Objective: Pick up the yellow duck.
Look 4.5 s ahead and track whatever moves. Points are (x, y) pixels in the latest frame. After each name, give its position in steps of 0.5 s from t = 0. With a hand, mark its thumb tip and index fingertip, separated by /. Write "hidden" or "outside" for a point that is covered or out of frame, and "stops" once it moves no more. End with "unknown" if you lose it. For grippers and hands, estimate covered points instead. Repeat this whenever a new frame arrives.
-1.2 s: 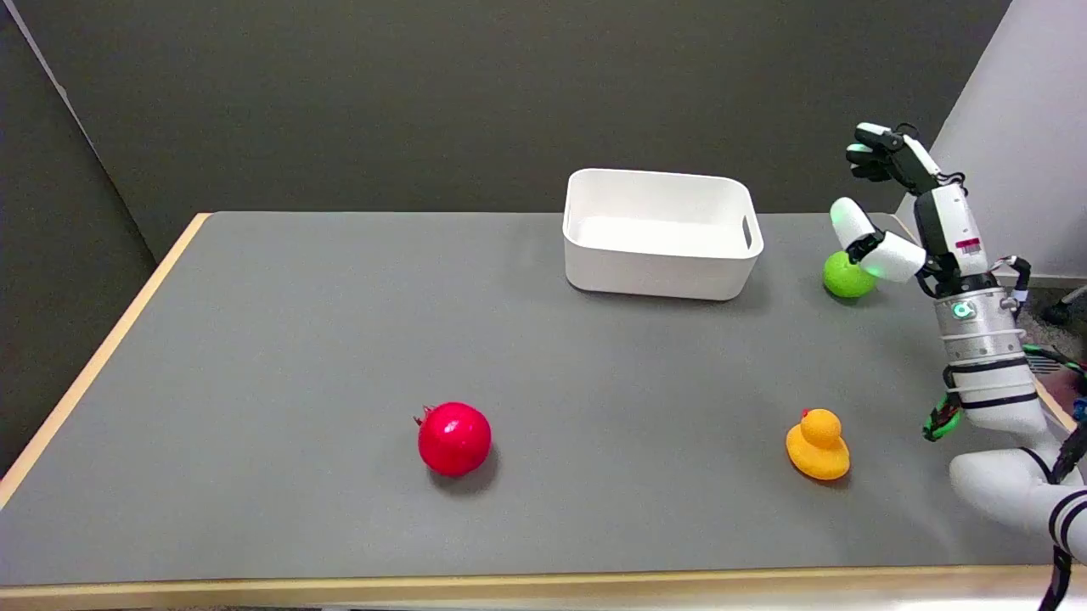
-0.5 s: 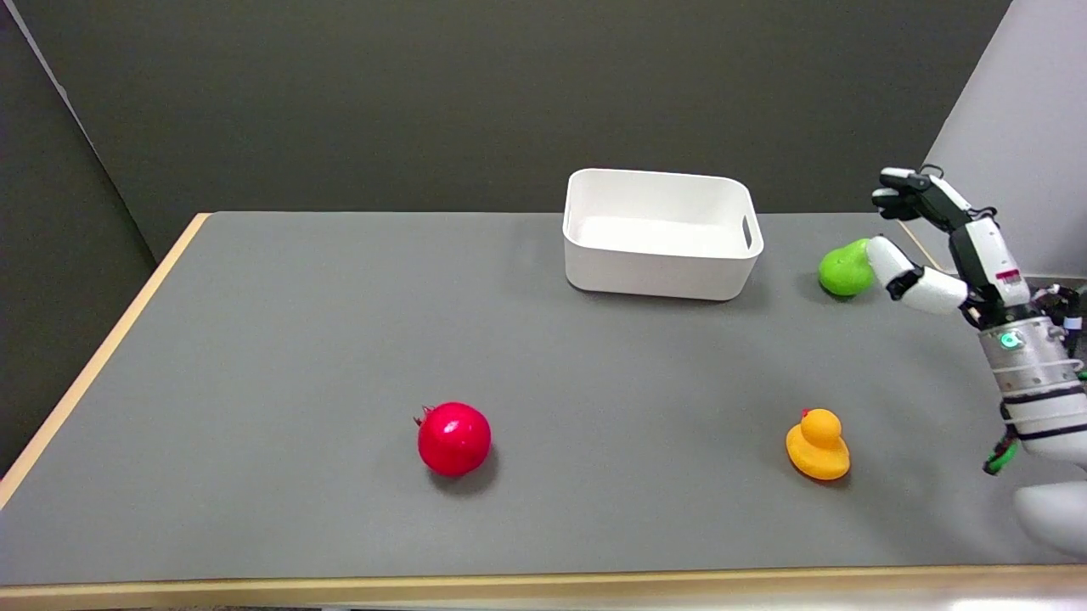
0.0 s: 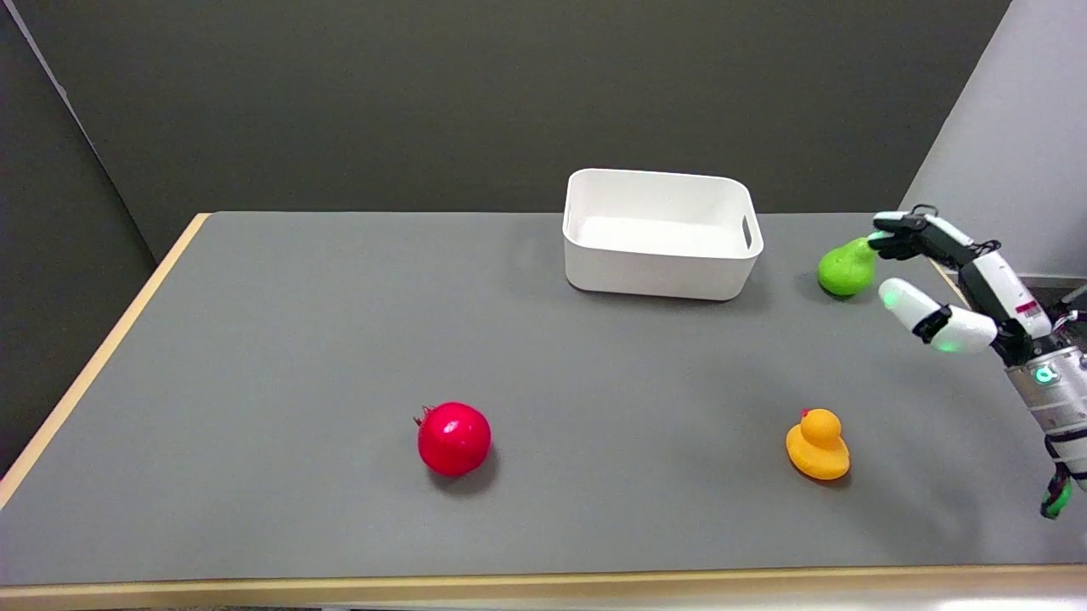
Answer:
yellow rubber duck: (817, 446) (817, 446) (817, 446) (817, 446) (817, 446) (817, 446) (817, 446) (815, 449) (804, 438) (789, 418)
robot hand: (885, 285)/(870, 239) (853, 350)/(819, 293) (816, 407)/(784, 337) (809, 436)/(785, 360) (818, 453)/(802, 374) (818, 463)/(804, 383) (810, 469)/(796, 388) (809, 479)/(785, 399) (795, 475)/(776, 397) (772, 461)/(771, 384)

